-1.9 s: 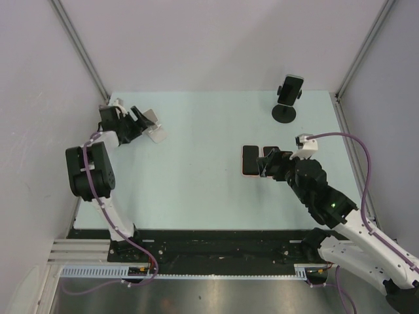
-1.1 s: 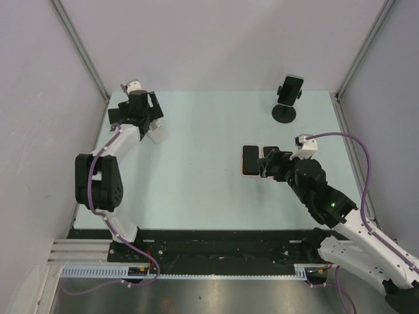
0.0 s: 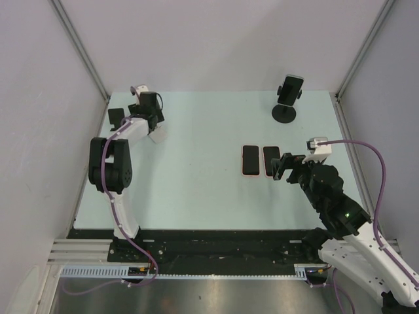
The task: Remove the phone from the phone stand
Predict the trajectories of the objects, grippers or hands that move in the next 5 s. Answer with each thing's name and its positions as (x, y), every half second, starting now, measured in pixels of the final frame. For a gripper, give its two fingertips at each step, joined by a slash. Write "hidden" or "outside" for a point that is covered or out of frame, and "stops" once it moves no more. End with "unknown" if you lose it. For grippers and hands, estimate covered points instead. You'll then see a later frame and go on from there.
white folding phone stand: (154, 126) (151, 125) (148, 125) (146, 125) stops
robot's left gripper: (141, 122)/(155, 117) (140, 116)/(148, 114) (132, 118)/(147, 114) (135, 113)/(151, 108) (163, 112)/(180, 109) (164, 123)/(181, 121) (156, 123)/(173, 121) (152, 124)/(170, 122) (159, 124)/(177, 123) (156, 101)/(178, 99) (137, 137)/(162, 137)
robot's right gripper: (273, 159)/(297, 158) (270, 161)/(294, 158) (269, 161)/(293, 158) (270, 161)/(293, 158) (270, 161)/(294, 158) (270, 161)/(293, 158) (269, 161)/(293, 158) (269, 161)/(293, 158) (271, 161)/(294, 158) (268, 154)/(291, 154) (285, 127)/(307, 135)

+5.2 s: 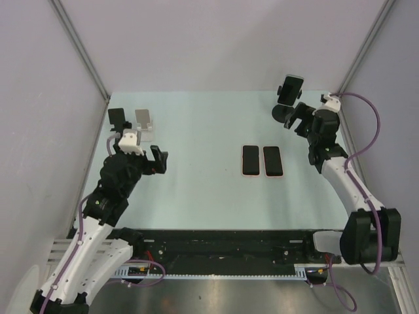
black round-base phone stand: (286, 105) (286, 105) (286, 105) (285, 105) (278, 108) (237, 124) (210, 159) (209, 179) (208, 193) stops
blue phone in clear case: (290, 90) (290, 90) (290, 90) (288, 90) (279, 91) (237, 103) (207, 141) (205, 167) (204, 185) stops
robot's left gripper: (142, 150)/(166, 152) (142, 153)/(166, 156) (144, 154)/(168, 156) (143, 154)/(167, 156) (142, 153)/(166, 155) (139, 151)/(164, 154) (145, 151)/(168, 157) (167, 156)/(186, 170) (177, 159)/(193, 176) (180, 164)/(198, 177) (182, 173)/(200, 181)
robot's right gripper: (288, 116)/(309, 124) (286, 84)/(308, 87) (294, 76)/(312, 73) (284, 84)/(294, 80) (284, 84)/(286, 84) (239, 93)/(240, 91) (193, 149)/(194, 147) (193, 173)/(194, 171) (200, 182)/(201, 172) (206, 185)/(212, 162) (221, 176)/(234, 156)

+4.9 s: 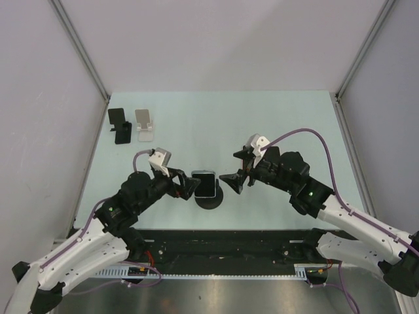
black round-base phone stand: (208, 193) (206, 188) (205, 183) (204, 180) (204, 180) (204, 180) (203, 181) (199, 185) (201, 187) stops
blue phone in clear case: (204, 184) (200, 179) (196, 173) (194, 170) (194, 169) (194, 169) (191, 169) (186, 169) (189, 170) stops
robot's left gripper: (181, 171)/(200, 179) (186, 181)/(198, 185) (183, 175)/(191, 177) (171, 167)/(188, 170) (177, 159)/(200, 165) (184, 163)/(207, 169) (181, 163)/(198, 166) (186, 162)/(192, 164) (190, 164)/(195, 166) (190, 164)/(196, 167) (185, 164)/(203, 171)
robot's right gripper: (220, 176)/(233, 155) (223, 178)/(237, 159) (223, 181)/(236, 161) (223, 180)/(237, 161) (223, 176)/(239, 159) (224, 175)/(240, 159) (223, 176)/(239, 160) (211, 184)/(224, 165) (198, 187)/(206, 167) (195, 185)/(197, 179) (196, 185)/(199, 179)

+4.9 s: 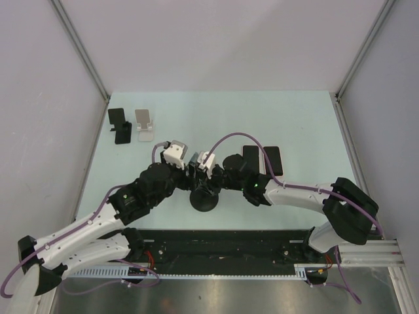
black round-base phone stand: (202, 189) (204, 188) (204, 188) (204, 188) (204, 188) (203, 188) (203, 188) (203, 188) (203, 190) (202, 183) (201, 176)
blue phone in clear case: (192, 170) (193, 169) (193, 169) (192, 169) (192, 169) (190, 168) (188, 168) (188, 169) (187, 171) (170, 171) (154, 170)
robot's left gripper: (186, 164)/(203, 171) (181, 165)/(202, 172) (177, 163)/(198, 170) (180, 166)/(200, 172) (184, 160)/(196, 164) (191, 160)/(195, 161) (188, 158)/(190, 158) (190, 156)/(192, 157) (188, 158)/(190, 159) (167, 160)/(170, 161) (150, 158)/(153, 158)
robot's right gripper: (196, 185)/(198, 179) (197, 183)/(200, 177) (197, 183)/(200, 177) (196, 183)/(200, 178) (196, 184)/(199, 178) (196, 184)/(199, 178) (193, 185)/(196, 179) (193, 185)/(196, 179) (194, 186)/(197, 180) (200, 182)/(203, 176) (193, 167)/(197, 162)

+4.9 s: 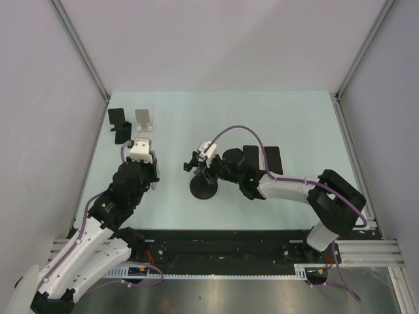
black round-base phone stand: (201, 177) (198, 172) (197, 168) stops
blue phone in clear case: (154, 171) (157, 165) (162, 161) (173, 160) (176, 161) (178, 163) (179, 162) (223, 126) (263, 123) (295, 150) (294, 159)
robot's left gripper: (152, 158)/(155, 158) (149, 157)/(151, 157) (158, 147)/(160, 147) (169, 147)/(171, 146) (172, 148)/(174, 147) (166, 150)/(179, 146) (142, 138)/(163, 140) (132, 140)/(157, 144) (141, 144)/(166, 149) (143, 148)/(168, 153) (143, 149)/(167, 154)
robot's right gripper: (195, 170)/(198, 165) (190, 168)/(200, 153) (188, 167)/(203, 145) (174, 186)/(188, 163) (177, 173)/(189, 161) (187, 166)/(188, 165) (190, 166)/(191, 165) (217, 149)/(219, 148) (290, 124)/(293, 124) (304, 161)/(306, 161) (292, 169)/(294, 169)

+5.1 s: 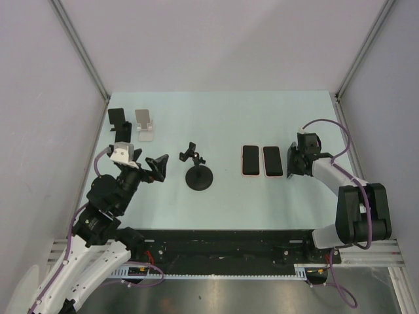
robot's left gripper: (142, 149)/(167, 154) (142, 149)/(167, 154) (142, 149)/(167, 154) (142, 150)/(167, 155) (142, 150)/(167, 155) (142, 150)/(167, 155) (142, 150)/(167, 155) (142, 150)/(167, 155) (156, 151)/(179, 158) (176, 148)/(196, 157) (181, 153)/(196, 163)
robot's right gripper: (289, 170)/(291, 170) (283, 170)/(285, 170) (285, 169)/(287, 169) (286, 169)/(289, 170) (286, 165)/(298, 170) (291, 163)/(306, 169) (289, 159)/(302, 163) (283, 157)/(294, 159) (282, 142)/(304, 145) (280, 145)/(306, 142) (288, 161)/(315, 155)

